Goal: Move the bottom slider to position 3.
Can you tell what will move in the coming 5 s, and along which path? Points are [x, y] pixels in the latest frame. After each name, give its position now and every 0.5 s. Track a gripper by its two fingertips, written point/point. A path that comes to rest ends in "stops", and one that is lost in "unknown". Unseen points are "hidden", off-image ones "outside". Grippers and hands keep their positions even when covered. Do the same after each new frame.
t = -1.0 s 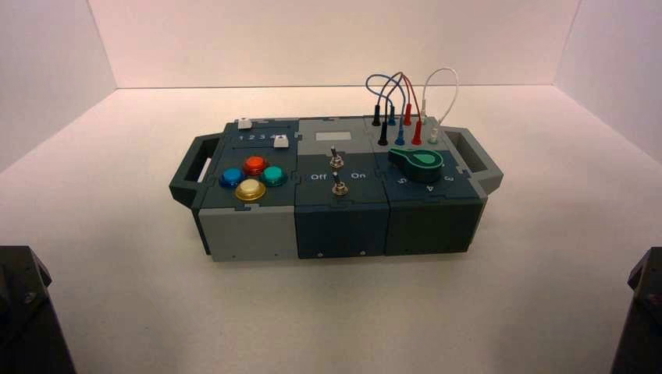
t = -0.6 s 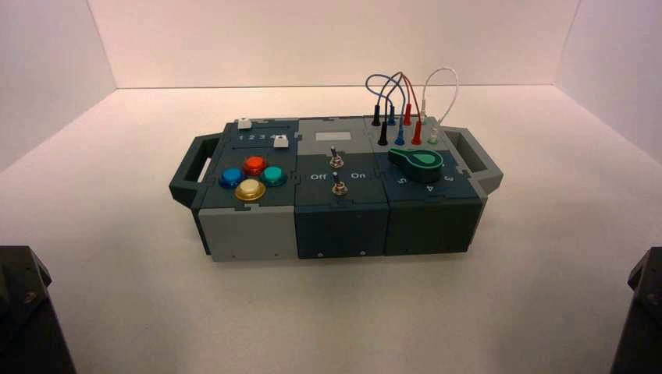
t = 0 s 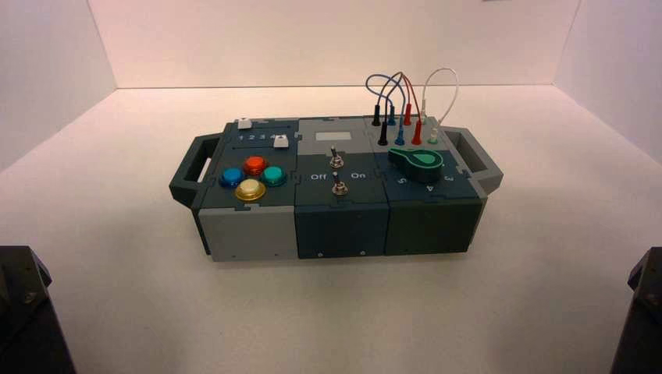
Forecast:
robot's left gripper: outside [85, 10]/[85, 10] [116, 44]/[116, 44] stops
robot's right gripper: outside [423, 46]/[424, 46] [344, 83]/[344, 83] [312, 106]/[312, 106] [301, 134]/[301, 134] [299, 141]/[299, 141] [291, 134]/[291, 134] [290, 136]/[290, 136] [286, 134]/[286, 134] stops

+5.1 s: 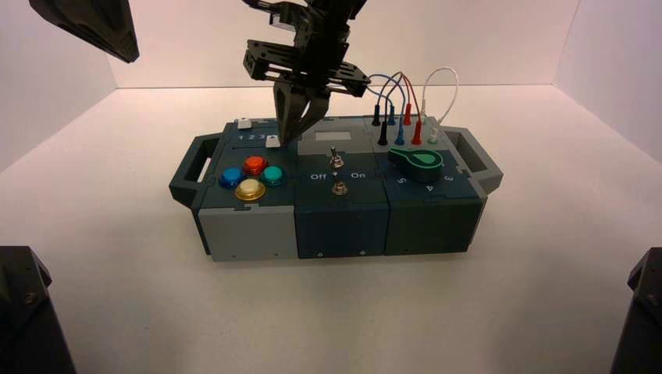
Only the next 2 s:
robot's right gripper: [284, 137]/[284, 137] [277, 139]/[277, 139] [273, 140]/[274, 140] stops

